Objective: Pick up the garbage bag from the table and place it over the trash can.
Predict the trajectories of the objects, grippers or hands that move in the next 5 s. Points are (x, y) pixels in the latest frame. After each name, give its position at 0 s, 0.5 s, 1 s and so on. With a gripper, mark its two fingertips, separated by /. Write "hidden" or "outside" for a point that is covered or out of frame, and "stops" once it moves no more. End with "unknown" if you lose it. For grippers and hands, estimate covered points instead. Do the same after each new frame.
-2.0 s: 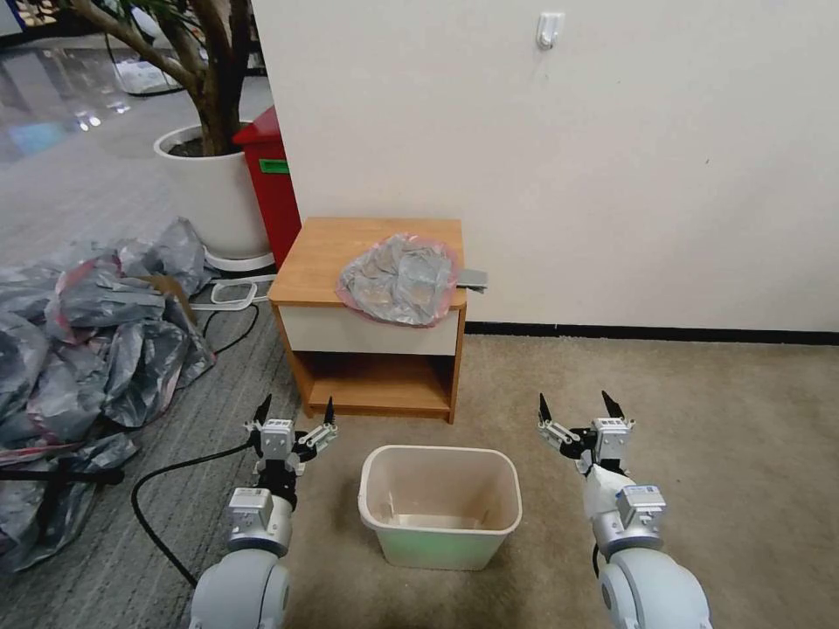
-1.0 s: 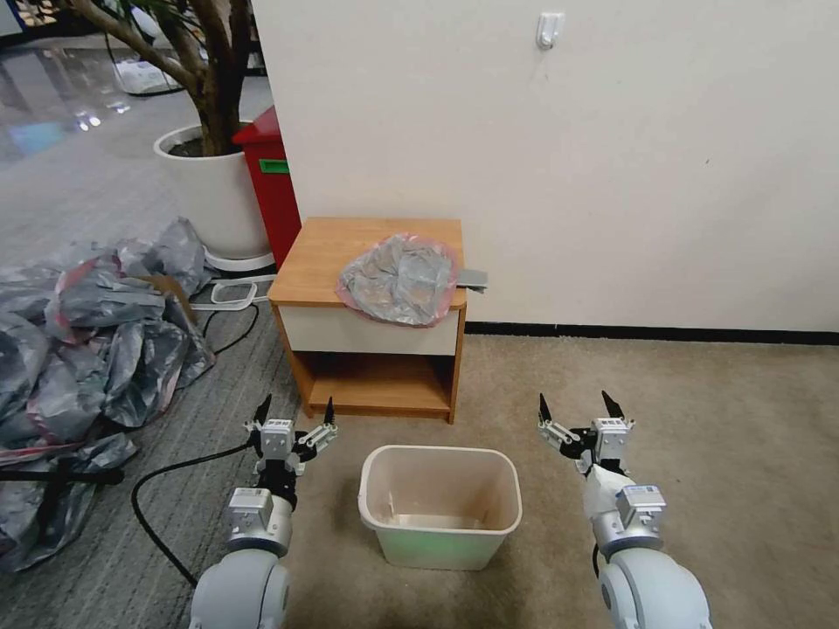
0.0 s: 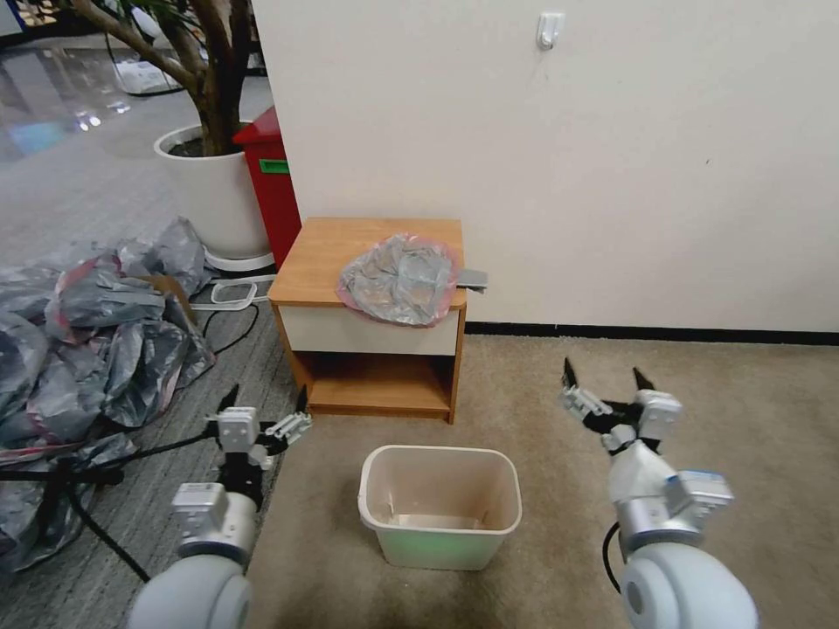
gray garbage bag with red trim: (401, 280) (401, 280) (401, 280) (401, 280) (401, 280) (401, 280) (401, 301) (400, 352) (400, 404) (392, 458) (382, 487)
robot's left gripper: (240, 386)/(306, 385) (226, 391)/(299, 394) (218, 403)/(291, 406) (211, 404)/(285, 407) (212, 403)/(286, 406) (212, 404)/(286, 407) (211, 400)/(286, 403) (210, 396)/(285, 399) (211, 393)/(286, 395) stops
robot's right gripper: (634, 370)/(567, 360) (612, 374)/(548, 362) (524, 335)/(501, 304) (484, 306)/(477, 267) (482, 302)/(475, 265) (478, 286)/(475, 269) (479, 278)/(479, 278) (470, 309)/(470, 309) (461, 344)/(461, 343) (462, 411)/(462, 410) (468, 455)/(467, 455)

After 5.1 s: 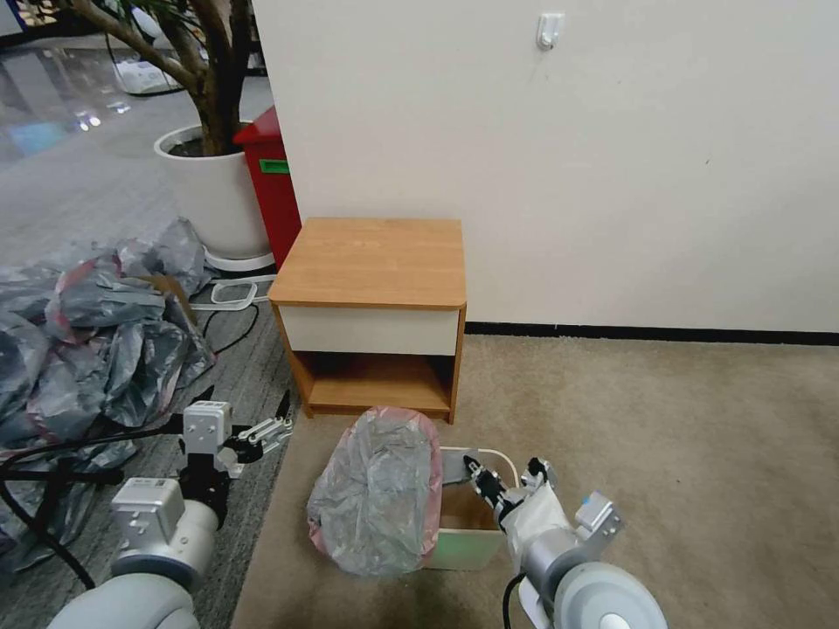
gray garbage bag with red trim: (380, 491) (374, 489) (375, 487) (381, 488) (389, 489) (399, 490) (408, 490) (414, 489) (407, 491) (394, 454) (393, 436)
cream plastic trash can: (439, 506) (439, 506) (439, 506) (440, 506) (440, 507) (440, 507) (440, 507) (440, 509) (436, 508) (423, 470) (424, 453)
robot's left gripper: (215, 388)/(290, 390) (225, 387)/(299, 391) (270, 413)/(337, 421) (301, 446)/(355, 453) (325, 460)/(365, 466) (339, 462)/(374, 469) (347, 464)/(382, 471) (356, 470)/(386, 477) (366, 471)/(373, 472) (349, 414)/(353, 415) (349, 403)/(353, 404)
robot's right gripper: (468, 462)/(466, 460) (486, 482)/(463, 456) (509, 469)/(470, 432) (529, 455)/(489, 418) (547, 440)/(505, 404) (554, 441)/(511, 404) (559, 439)/(515, 402) (564, 437)/(519, 401) (560, 432)/(515, 398) (484, 441)/(428, 439) (470, 433)/(416, 429)

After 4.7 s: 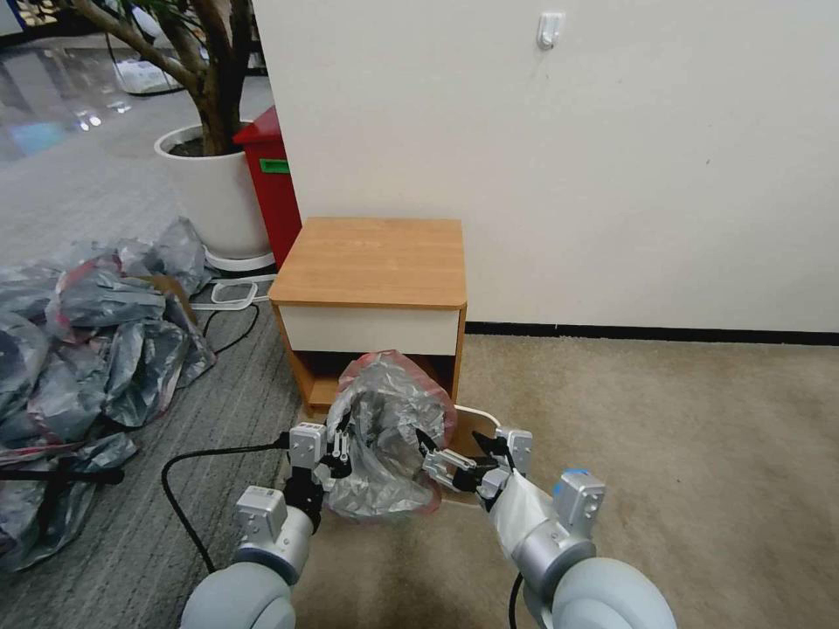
gray garbage bag with red trim: (389, 436) (395, 436) (398, 440) (401, 443) (406, 443) (417, 433) (419, 423) (407, 409) (397, 394) stops
cream plastic trash can: (421, 453) (426, 453) (430, 457) (434, 460) (438, 463) (447, 463) (447, 455) (433, 437) (423, 423) stops
robot's left gripper: (346, 405)/(350, 406) (351, 403)/(355, 404) (354, 412)/(358, 413) (354, 416)/(358, 416) (359, 418)/(363, 418) (368, 417)/(372, 418) (368, 417)/(372, 417) (351, 410)/(355, 410) (342, 393)/(345, 393) stops
robot's right gripper: (474, 436)/(419, 434) (463, 430)/(410, 426) (440, 423)/(412, 422) (433, 414)/(433, 414) (453, 366)/(453, 366) (486, 360)/(486, 360) (511, 365)/(496, 366) (494, 380)/(448, 385) (473, 430)/(418, 430) (451, 429)/(399, 423) (424, 420)/(400, 418)

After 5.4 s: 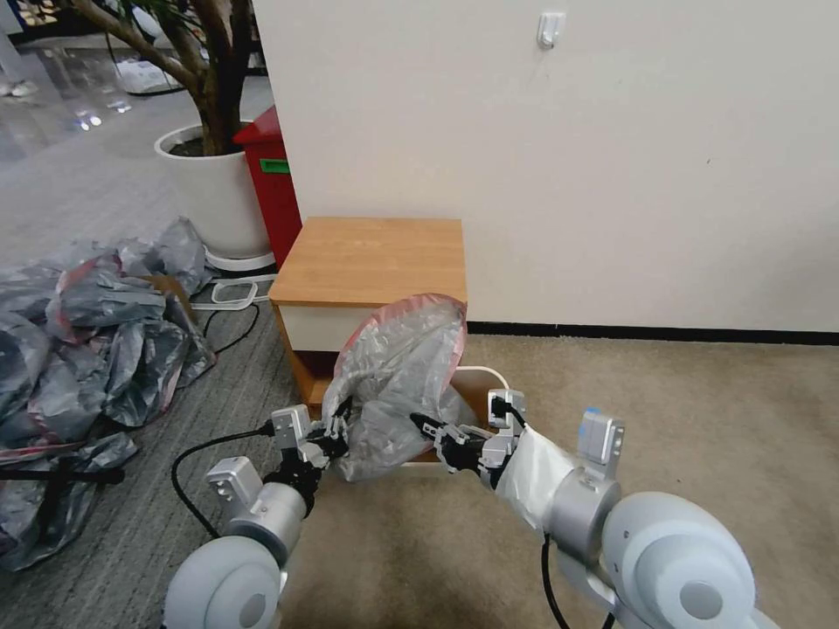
gray garbage bag with red trim: (396, 388) (393, 386) (390, 383) (388, 381) (391, 386) (397, 384) (401, 383) (405, 381) (409, 380) (424, 385) (430, 392)
cream plastic trash can: (425, 421) (416, 413) (408, 405) (402, 402) (402, 407) (413, 402) (416, 404) (419, 405) (422, 406) (430, 414) (433, 410)
robot's left gripper: (347, 398)/(351, 397) (338, 392)/(341, 391) (334, 385)/(337, 384) (332, 387)/(335, 385) (333, 389)/(336, 388) (341, 385)/(344, 384) (345, 387)/(348, 385) (346, 388)/(350, 386) (348, 392)/(351, 391) (354, 398)/(358, 397) (355, 394)/(358, 392)
robot's right gripper: (415, 419)/(413, 419) (443, 426)/(443, 426) (450, 444)/(450, 444) (466, 419)/(445, 421) (485, 355)/(435, 356) (483, 364)/(428, 364) (471, 366)/(429, 364) (457, 363)/(446, 362) (476, 344)/(476, 344) (510, 340)/(510, 340) (527, 374)/(527, 374)

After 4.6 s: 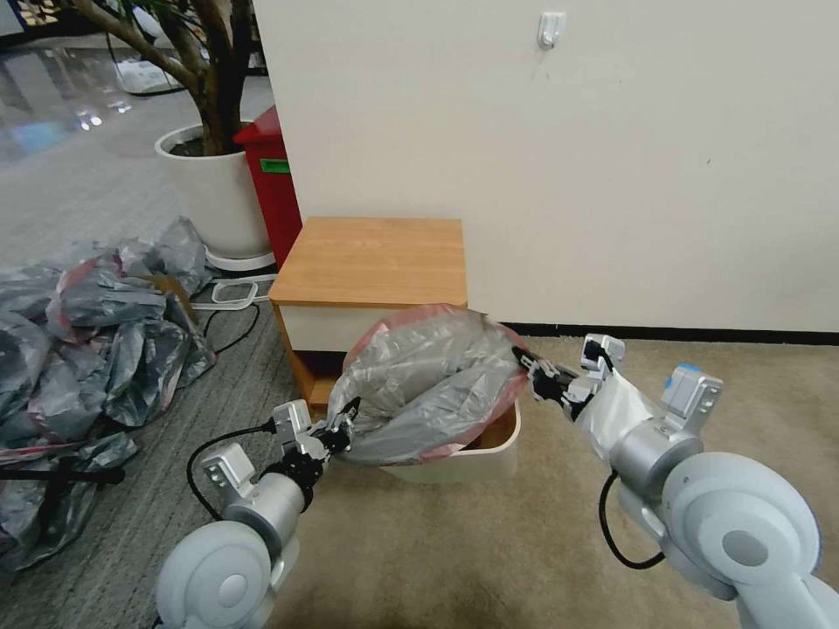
gray garbage bag with red trim: (427, 387) (431, 393) (433, 394) (434, 390) (435, 392) (438, 397) (440, 404) (436, 407) (417, 412) (423, 425) (439, 427)
cream plastic trash can: (431, 415) (433, 409) (436, 406) (439, 406) (438, 406) (438, 406) (440, 409) (437, 410) (418, 416) (423, 428) (439, 431)
robot's left gripper: (356, 399)/(359, 398) (356, 392)/(359, 390) (357, 390)/(360, 388) (362, 396)/(364, 394) (365, 392)/(367, 390) (367, 386)/(369, 384) (370, 388)/(373, 386) (360, 393)/(363, 391) (346, 398)/(349, 396) (354, 398)/(357, 398) (369, 395)/(372, 395)
robot's right gripper: (515, 348)/(515, 348) (529, 381)/(529, 381) (530, 394)/(530, 394) (520, 381)/(519, 381) (526, 384)/(525, 384) (524, 398)/(524, 398) (532, 399)/(528, 400) (547, 401)/(527, 401) (590, 346)/(538, 341) (447, 358)/(410, 391) (417, 405)/(411, 412)

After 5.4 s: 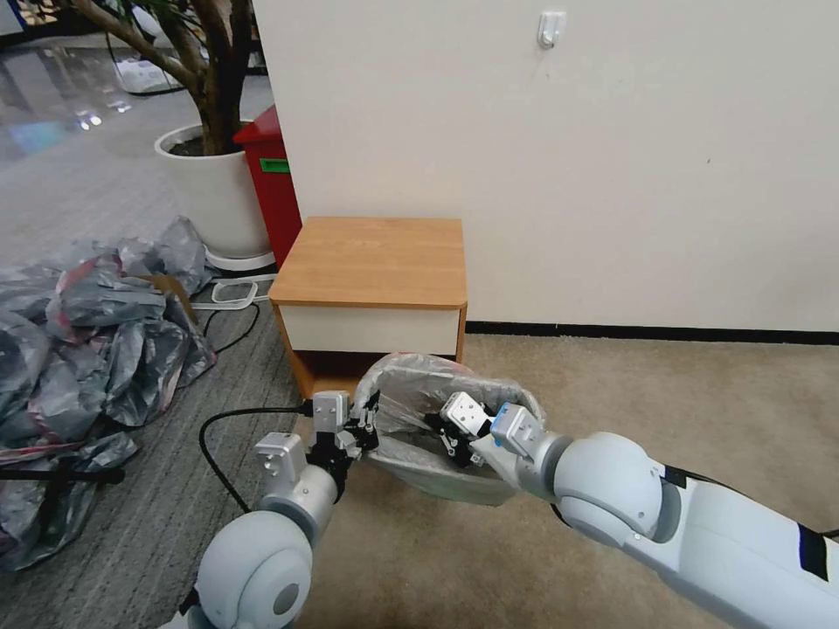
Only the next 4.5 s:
gray garbage bag with red trim: (448, 427) (459, 432) (468, 436) (472, 438) (476, 440) (475, 440) (458, 449) (451, 480) (455, 514) (444, 522)
cream plastic trash can: (448, 431) (459, 436) (468, 440) (472, 442) (476, 444) (475, 443) (458, 453) (451, 483) (455, 517) (444, 524)
robot's left gripper: (375, 391)/(379, 391) (385, 387)/(388, 387) (394, 391)/(398, 391) (400, 387)/(404, 388) (407, 386)/(410, 387) (403, 388)/(406, 389) (400, 402)/(404, 402) (376, 461)/(379, 460) (392, 486)/(395, 485) (372, 494)/(375, 493)
robot's right gripper: (427, 418)/(427, 418) (432, 422)/(432, 422) (441, 430)/(441, 430) (445, 429)/(445, 430) (448, 432)/(448, 432) (452, 433)/(451, 433) (459, 425)/(459, 425) (540, 376)/(534, 378) (616, 440)/(568, 443) (641, 455)/(564, 454)

